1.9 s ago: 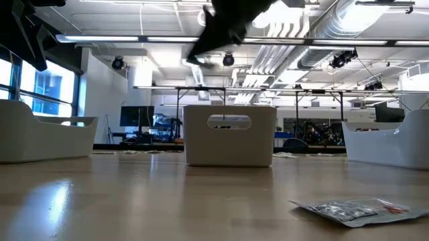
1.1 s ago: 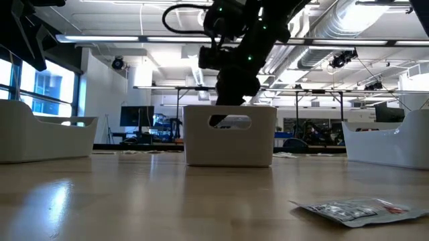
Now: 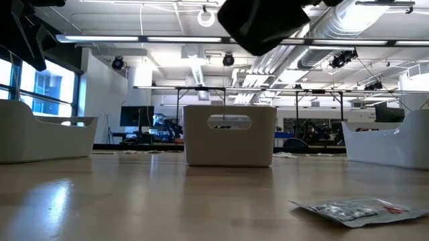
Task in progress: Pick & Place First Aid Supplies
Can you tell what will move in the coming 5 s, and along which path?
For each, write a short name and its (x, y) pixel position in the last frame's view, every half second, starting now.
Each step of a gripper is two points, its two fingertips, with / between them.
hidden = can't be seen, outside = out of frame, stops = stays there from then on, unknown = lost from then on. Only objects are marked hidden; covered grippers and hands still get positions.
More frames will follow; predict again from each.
silver packet with red print: (359, 212) (359, 212) (355, 198) (352, 202) (356, 209) (359, 210) (327, 203) (273, 190) (238, 176) stops
robot's right gripper: (291, 1)/(256, 33) (341, 155)/(272, 162) (310, 171)/(256, 178) (345, 217)/(286, 221) (293, 220)/(257, 216) (267, 178)/(238, 170) (310, 190)/(258, 178) (243, 192)/(217, 182) (221, 166)/(205, 162) (212, 152)/(193, 148) (220, 178)/(198, 175)

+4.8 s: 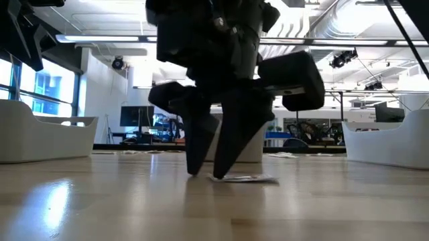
silver packet with red print: (243, 179) (235, 177) (227, 170) (214, 139) (197, 98) hidden hidden hidden hidden hidden hidden
robot's right gripper: (220, 178)/(198, 174) (218, 178)/(205, 176) (211, 177)/(210, 177) (188, 112)/(188, 112) (206, 97)/(206, 97) (211, 119)/(211, 119) (203, 112)/(203, 112) (217, 120)/(216, 120) (226, 78)/(225, 79) (305, 6)/(297, 32) outside

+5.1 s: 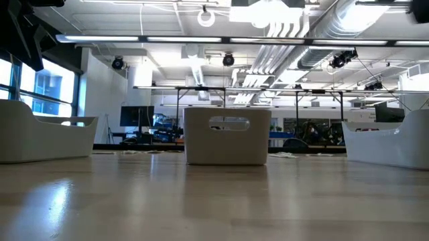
robot's right gripper: outside outside outside outside outside (409, 73)/(409, 73) (219, 68)/(219, 68) (220, 109)/(220, 109) (222, 126)/(223, 126) (247, 82)/(248, 85) (390, 30)/(378, 48)

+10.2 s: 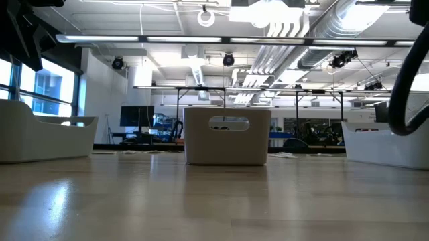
robot's right gripper: outside outside (391, 94)/(391, 94) (207, 70)/(207, 70) (226, 133)/(226, 132) (225, 126)/(225, 123) (258, 70)/(258, 72) outside/(347, 8) outside outside outside

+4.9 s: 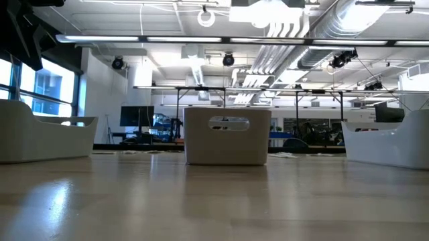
white paper packet: hidden hidden hidden hidden hidden hidden (348, 205) (313, 201) (278, 197) (264, 196) (259, 187)
robot's right gripper: outside outside outside outside outside outside (295, 183)/(289, 180) (280, 142)/(262, 148) (316, 221)/(291, 205) (274, 233)/(260, 220) (259, 222)/(258, 221)

